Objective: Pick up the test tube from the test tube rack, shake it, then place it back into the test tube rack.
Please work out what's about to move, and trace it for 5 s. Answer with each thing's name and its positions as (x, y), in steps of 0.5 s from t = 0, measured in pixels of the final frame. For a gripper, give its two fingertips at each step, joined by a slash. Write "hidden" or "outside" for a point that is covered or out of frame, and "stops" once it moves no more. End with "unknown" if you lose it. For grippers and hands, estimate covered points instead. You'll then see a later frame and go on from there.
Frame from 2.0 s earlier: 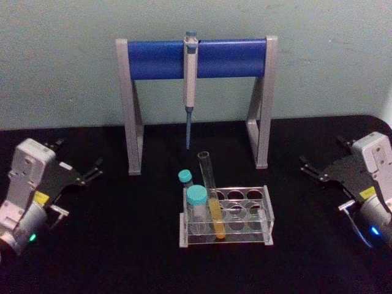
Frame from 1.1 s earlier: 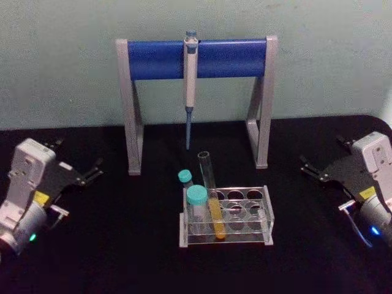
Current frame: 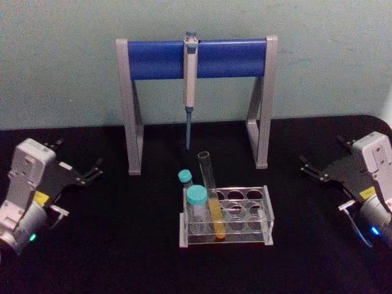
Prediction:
robot's right gripper: (304, 157)/(339, 138) (304, 157)/(339, 138) (302, 160)/(336, 141) (281, 174)/(315, 152) (242, 194)/(270, 167) (216, 201)/(240, 170) (200, 193)/(222, 163) (194, 189)/(215, 160) (193, 189)/(215, 160) (195, 186)/(213, 161) (200, 179)/(208, 168)

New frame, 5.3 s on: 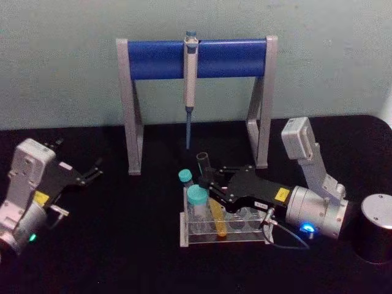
glass test tube with orange liquid: (212, 195) (214, 193) (216, 191) (221, 176) (228, 157) (236, 154) (244, 153) (252, 153) (225, 154) (235, 137) (251, 132)
robot's right gripper: (203, 177)/(208, 170) (203, 177)/(208, 170) (207, 174)/(212, 167) (219, 168)/(224, 161) (225, 141)/(231, 135) (242, 116)/(249, 111) (247, 116)/(255, 111) (249, 135)/(256, 129) (222, 136)/(229, 129) (234, 112)/(241, 107) (248, 111)/(255, 106)

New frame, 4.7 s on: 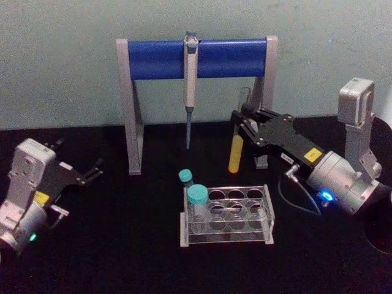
glass test tube with orange liquid: (239, 130) (258, 134) (244, 159) (224, 143) (234, 134) (243, 132) (258, 141) (243, 159) (230, 139) (239, 131) (240, 132)
robot's right gripper: (238, 111)/(245, 106) (256, 116)/(264, 111) (241, 139)/(248, 133) (221, 124)/(228, 118) (234, 113)/(241, 108) (239, 113)/(246, 108) (261, 125)/(269, 119) (232, 144)/(239, 138) (228, 118)/(235, 112) (238, 112)/(245, 107) (239, 113)/(246, 108)

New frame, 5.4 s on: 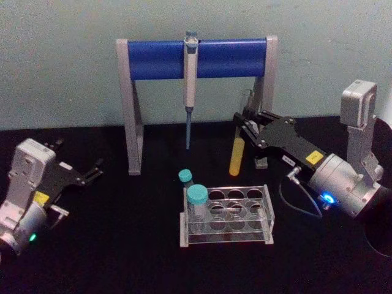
glass test tube with orange liquid: (241, 132) (241, 135) (241, 137) (235, 152) (228, 168) (225, 173) (222, 178) (220, 186) (219, 191) stops
robot's right gripper: (239, 114)/(247, 108) (240, 114)/(247, 109) (241, 116)/(248, 111) (231, 138)/(237, 131) (225, 150)/(231, 143) (222, 155)/(228, 148) (219, 161)/(225, 154) (216, 170)/(222, 163) (215, 174)/(221, 168) stops

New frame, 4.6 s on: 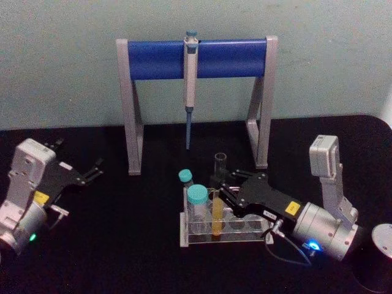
robot's right gripper: (215, 177)/(220, 170) (215, 177)/(221, 170) (208, 182)/(225, 164) (205, 187)/(229, 161) (211, 172)/(237, 145) (266, 127)/(303, 107) (288, 155)/(325, 142) (282, 179)/(317, 167) stops

